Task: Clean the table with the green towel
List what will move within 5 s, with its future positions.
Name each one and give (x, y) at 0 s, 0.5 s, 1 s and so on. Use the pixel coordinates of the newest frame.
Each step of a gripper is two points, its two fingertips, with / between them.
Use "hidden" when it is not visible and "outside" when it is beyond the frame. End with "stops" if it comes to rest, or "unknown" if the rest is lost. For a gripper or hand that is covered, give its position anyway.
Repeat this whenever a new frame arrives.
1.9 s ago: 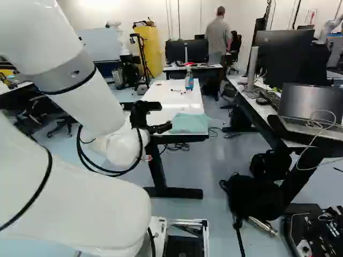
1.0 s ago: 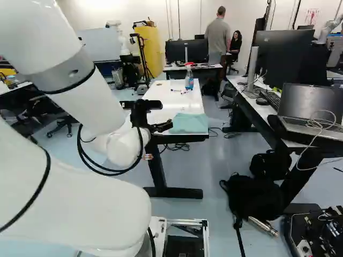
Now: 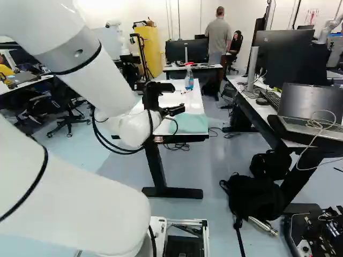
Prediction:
robot's right gripper: (160, 105)/(184, 106) (167, 103)/(190, 105) (173, 107)/(196, 109) (178, 108)/(200, 111) (181, 109)/(202, 112) (182, 109)/(203, 112) (182, 114)/(203, 117) (183, 115)/(202, 118) (191, 118)/(194, 118) (191, 117)/(195, 118) (183, 115)/(202, 118)

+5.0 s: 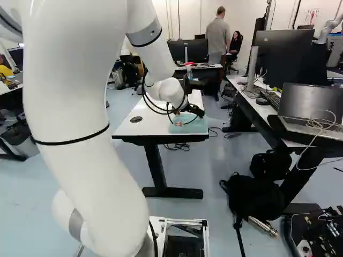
green towel: (189, 123) (189, 123) (189, 123) (189, 123) (189, 122) (188, 119) (183, 116) (176, 114) (169, 114) (162, 114) (160, 114)
robot's right gripper: (183, 115)/(202, 118) (182, 117)/(202, 120) (184, 118)/(200, 121) (191, 120)/(193, 120) (192, 117)/(193, 117) (191, 112)/(192, 112) (185, 104)/(186, 104) (177, 103)/(178, 103) (170, 102)/(171, 102) (162, 102)/(163, 102) (159, 102)/(160, 102)

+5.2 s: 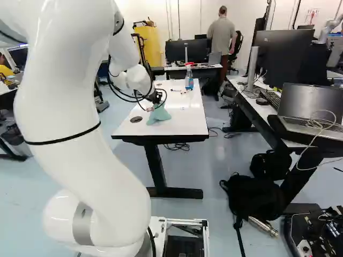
green towel: (159, 115) (159, 117) (159, 118) (159, 118) (159, 118) (156, 117) (152, 118) (152, 119) (157, 119) (159, 116) (156, 115)
robot's right gripper: (160, 104)/(160, 104) (160, 109)/(161, 109) (161, 112)/(161, 112) (161, 115)/(161, 115) (161, 115)/(161, 115) (157, 113)/(158, 113) (152, 114)/(152, 114) (155, 116)/(156, 116) (162, 115)/(163, 115) (162, 112)/(163, 112) (156, 112)/(156, 112)

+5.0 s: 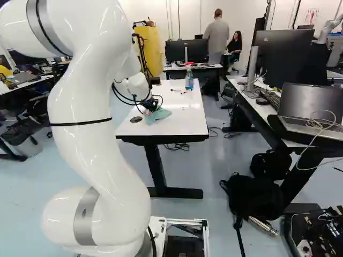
green towel: (156, 115) (154, 118) (156, 119) (156, 119) (155, 120) (155, 122) (155, 123) (158, 120) (163, 116) (172, 114) (177, 112)
robot's right gripper: (156, 112)/(156, 112) (153, 115)/(154, 115) (157, 116)/(158, 116) (157, 112)/(158, 112) (155, 112)/(156, 112) (155, 115)/(156, 115) (155, 116)/(156, 115) (160, 110)/(161, 110) (168, 107)/(169, 107) (176, 105)/(177, 105) (184, 103)/(184, 103)

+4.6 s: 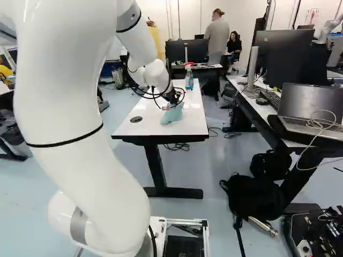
green towel: (173, 114) (178, 112) (183, 109) (185, 109) (185, 111) (185, 111) (185, 111) (184, 111) (182, 110) (181, 109) (178, 109)
robot's right gripper: (178, 105)/(178, 105) (185, 103)/(186, 103) (189, 101)/(190, 101) (188, 99)/(189, 99) (188, 103)/(189, 103) (188, 104)/(189, 104) (188, 105)/(189, 105) (187, 109)/(188, 109) (186, 110)/(187, 110) (183, 107)/(184, 107) (179, 104)/(179, 104)

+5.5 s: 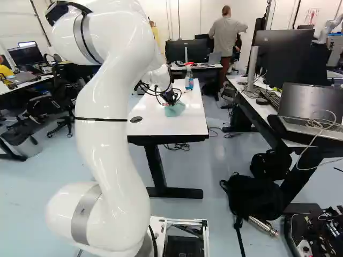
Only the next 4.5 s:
green towel: (175, 109) (175, 111) (178, 113) (184, 113) (186, 111) (185, 108) (183, 107) (179, 108) (175, 109) (174, 111)
robot's right gripper: (174, 106)/(175, 106) (174, 109)/(175, 109) (180, 110)/(181, 110) (187, 110)/(188, 110) (189, 107)/(189, 107) (187, 104)/(187, 104) (182, 102)/(182, 102) (176, 103)/(177, 103) (173, 106)/(174, 106) (172, 110)/(173, 110)

